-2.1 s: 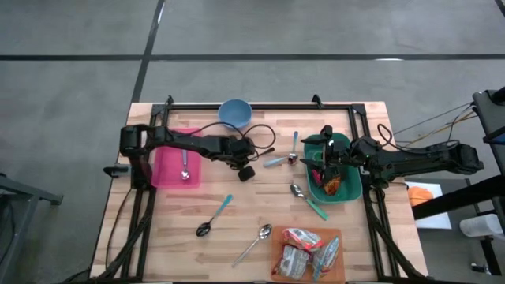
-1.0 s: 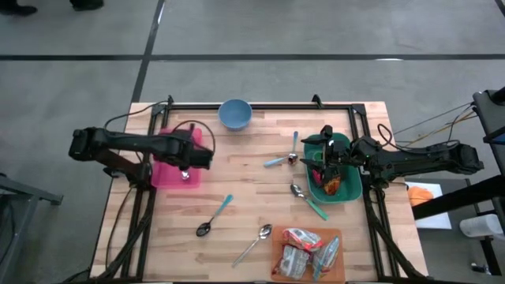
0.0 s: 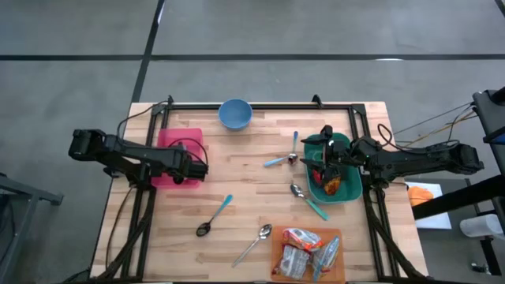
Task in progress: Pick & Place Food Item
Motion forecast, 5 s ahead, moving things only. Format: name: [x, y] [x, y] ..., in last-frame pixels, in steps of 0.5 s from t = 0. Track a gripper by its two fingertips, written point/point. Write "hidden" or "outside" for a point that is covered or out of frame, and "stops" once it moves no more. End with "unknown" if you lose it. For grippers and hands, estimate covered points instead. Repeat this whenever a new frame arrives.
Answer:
robot's left gripper: [178, 167]/[178, 167] [178, 169]/[180, 169] [176, 168]/[186, 168] [197, 166]/[207, 169] [204, 204]/[212, 209] [205, 217]/[211, 222] [204, 216]/[209, 221] [207, 214]/[212, 220] [209, 218]/[215, 224] stops

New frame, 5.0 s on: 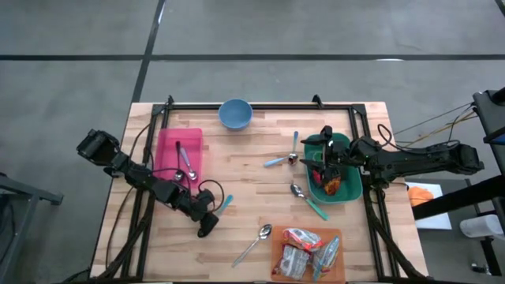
dark spoon with teal handle: [215, 216] [214, 216] [213, 215] [214, 212] [212, 203] [202, 183] [192, 164] [187, 155] [188, 159] stops
robot's left gripper: [210, 221]/[212, 223] [211, 222]/[211, 222] [211, 221]/[211, 221] [211, 216]/[211, 216] [213, 206]/[213, 206] [201, 191]/[201, 191] [185, 168]/[186, 168] [183, 157]/[183, 157] [185, 163]/[185, 163] [185, 163]/[189, 164] [185, 163]/[192, 164]

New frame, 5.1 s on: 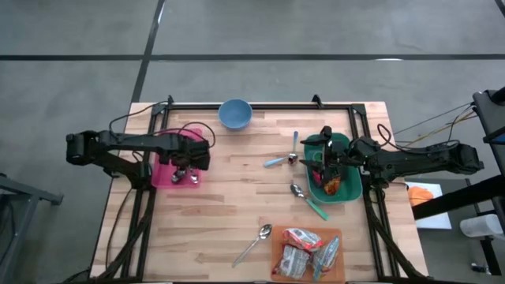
robot's left gripper: [185, 162]/[192, 163] [205, 156]/[211, 159] [229, 182]/[233, 187] [242, 209]/[244, 215] [246, 224]/[248, 230] [249, 233]/[250, 240] [253, 234]/[255, 244] [255, 235]/[257, 245] [253, 244]/[253, 254] [257, 246]/[257, 256] [256, 245]/[257, 250]

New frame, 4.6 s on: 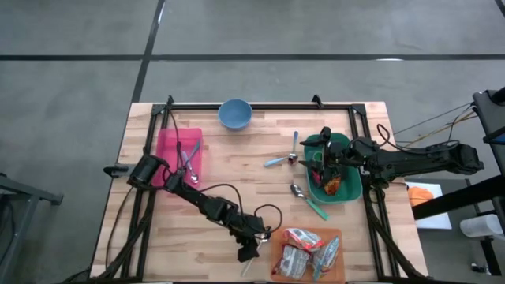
all-steel spoon: [256, 251] [257, 251] [257, 251] [258, 251] [258, 251] [257, 250] [254, 237] [243, 226] [229, 216] [218, 208] [218, 208]
robot's left gripper: [256, 245]/[257, 255] [256, 246]/[257, 249] [256, 246]/[256, 247] [258, 244]/[258, 244] [262, 253]/[262, 253] [261, 253]/[261, 253] [252, 236]/[252, 236] [233, 214]/[233, 214] [223, 206]/[223, 206] [218, 203]/[223, 209] [215, 199]/[224, 207]

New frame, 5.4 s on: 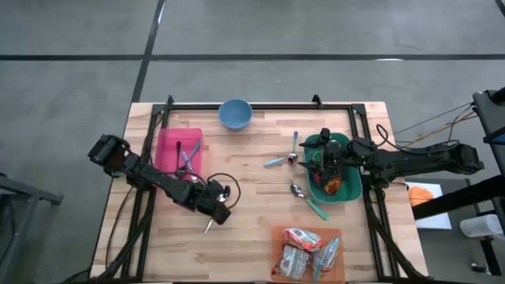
all-steel spoon: [218, 208] [218, 208] [217, 208] [217, 208] [214, 201] [199, 180] [182, 160] [184, 155] [185, 160] stops
robot's left gripper: [216, 199]/[224, 207] [218, 201]/[223, 206] [220, 204]/[220, 205] [220, 205]/[220, 205] [221, 200]/[222, 200] [207, 179]/[208, 179] [185, 152]/[186, 152] [184, 147]/[184, 147] [185, 155]/[186, 155] [183, 158]/[187, 158] [183, 157]/[190, 157]

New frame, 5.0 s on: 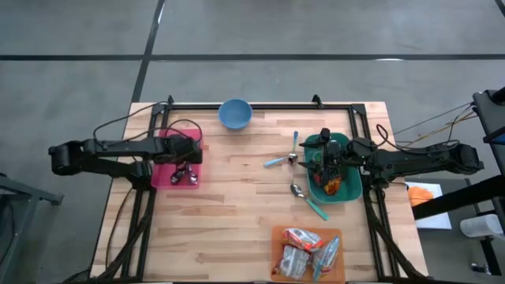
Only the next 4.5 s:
robot's left gripper: [183, 157]/[190, 157] [190, 146]/[197, 146] [207, 142]/[215, 147] [222, 145]/[234, 155] [232, 150]/[243, 162] [257, 151]/[265, 164] [275, 153]/[280, 167] [274, 151]/[279, 165] [276, 151]/[280, 164] [277, 153]/[281, 166]

